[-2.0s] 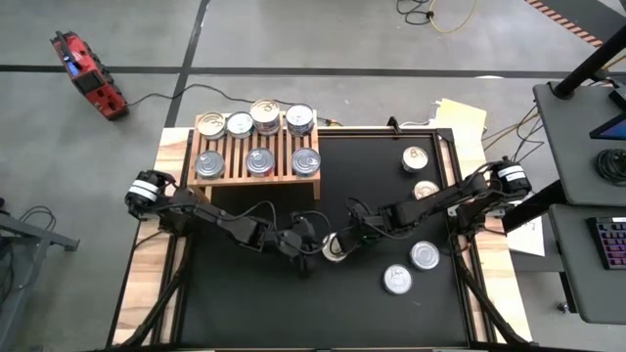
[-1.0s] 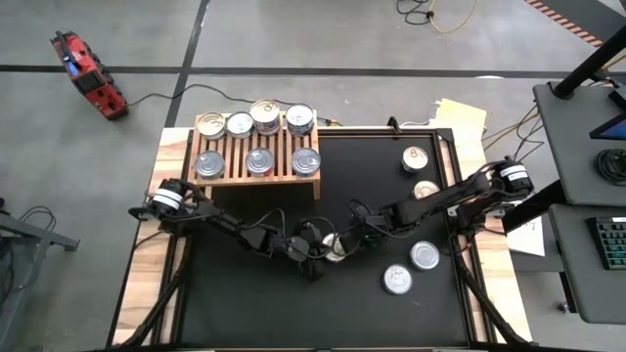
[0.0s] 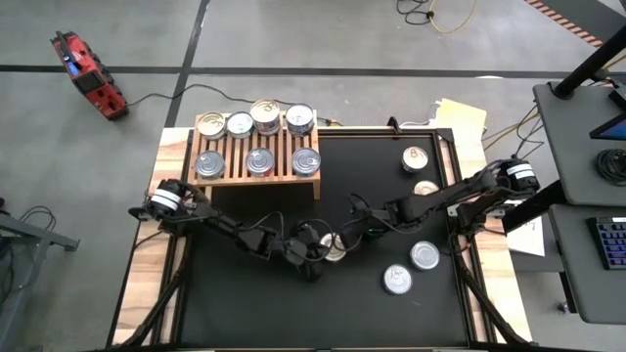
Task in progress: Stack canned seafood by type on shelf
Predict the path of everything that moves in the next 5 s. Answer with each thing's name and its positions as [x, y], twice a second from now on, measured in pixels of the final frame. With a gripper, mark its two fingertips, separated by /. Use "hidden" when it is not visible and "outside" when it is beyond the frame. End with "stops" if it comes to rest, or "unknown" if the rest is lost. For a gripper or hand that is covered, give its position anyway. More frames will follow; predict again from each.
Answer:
short gold-lidded can with pink label: [333, 247] [331, 246] [329, 247] [326, 247] [324, 248] [322, 250] [320, 251] [320, 253] [318, 254] [317, 249] [317, 249]
left gripper: [330, 248]/[328, 250] [328, 248]/[326, 250] [325, 249]/[324, 250] [323, 250]/[322, 251] [321, 252]/[320, 251] [318, 254]/[317, 251] [317, 256]/[316, 251] [317, 257]/[315, 250] [314, 260]/[312, 247] [307, 264]/[308, 242] [307, 264]/[308, 242]
right gripper: [338, 241]/[341, 245] [338, 240]/[341, 244] [338, 240]/[341, 244] [338, 240]/[341, 244] [340, 239]/[342, 244] [341, 239]/[343, 244] [342, 238]/[344, 244] [335, 242]/[337, 241] [333, 248]/[334, 238] [332, 254]/[331, 234] [331, 257]/[328, 233]

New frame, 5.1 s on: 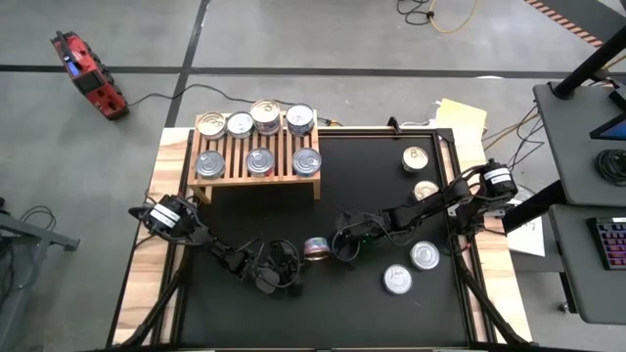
short gold-lidded can with pink label: [317, 248] [317, 247] [315, 248] [313, 249] [316, 250] [320, 250] [322, 229] [323, 208] [324, 191] [323, 186] [322, 182]
left gripper: [307, 264]/[308, 242] [307, 264]/[308, 242] [307, 264]/[308, 242] [307, 264]/[307, 242] [306, 263]/[306, 242] [305, 263]/[305, 242] [302, 242]/[301, 230] [299, 220]/[297, 218] [298, 199]/[295, 205] [306, 180]/[301, 189] [312, 179]/[307, 187]
right gripper: [331, 258]/[328, 233] [327, 260]/[323, 232] [320, 261]/[316, 234] [313, 262]/[310, 237] [315, 259]/[313, 240] [317, 257]/[316, 243] [319, 235]/[319, 224] [321, 213]/[323, 205] [322, 194]/[325, 189] [320, 189]/[324, 186] [319, 184]/[323, 183]

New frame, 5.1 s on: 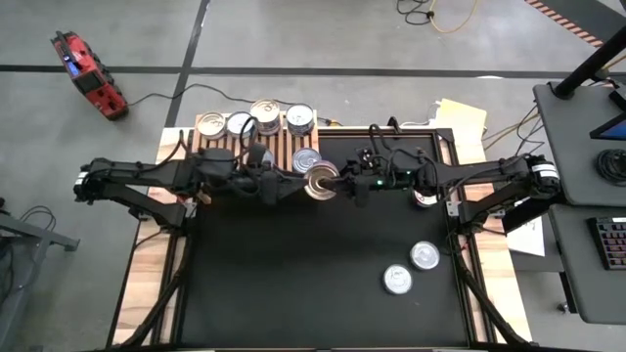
short gold-lidded can with pink label: [322, 181] [322, 180] [322, 179] [323, 177] [298, 147] [248, 108] [219, 106] [213, 111] [215, 101] [219, 89] [230, 86]
left gripper: [313, 180]/[308, 187] [319, 181]/[314, 185] [325, 182]/[321, 184] [328, 180]/[323, 182] [300, 150]/[296, 153] [249, 110]/[247, 116] [221, 106]/[220, 115] [215, 110]/[215, 119] [217, 100]/[217, 110] [221, 89]/[220, 99] [233, 86]/[232, 96]
right gripper: [319, 183]/[323, 183] [319, 182]/[323, 182] [319, 180]/[323, 182] [321, 175]/[325, 182] [321, 165]/[324, 173] [321, 163]/[324, 171] [322, 159]/[325, 168] [322, 158]/[325, 167] [323, 157]/[325, 166] stops

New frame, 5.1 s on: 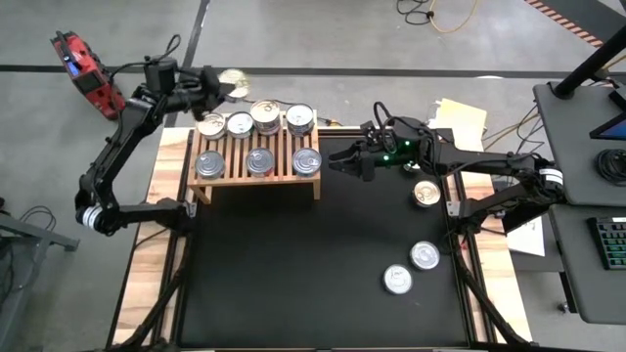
short gold-lidded can with pink label: [233, 86] [227, 97] [220, 107] [215, 115] [210, 120] stops
left gripper: [236, 86]/[234, 96] [230, 97]/[228, 106] [223, 107]/[221, 116] [217, 114]/[215, 123] [211, 118]/[210, 128] stops

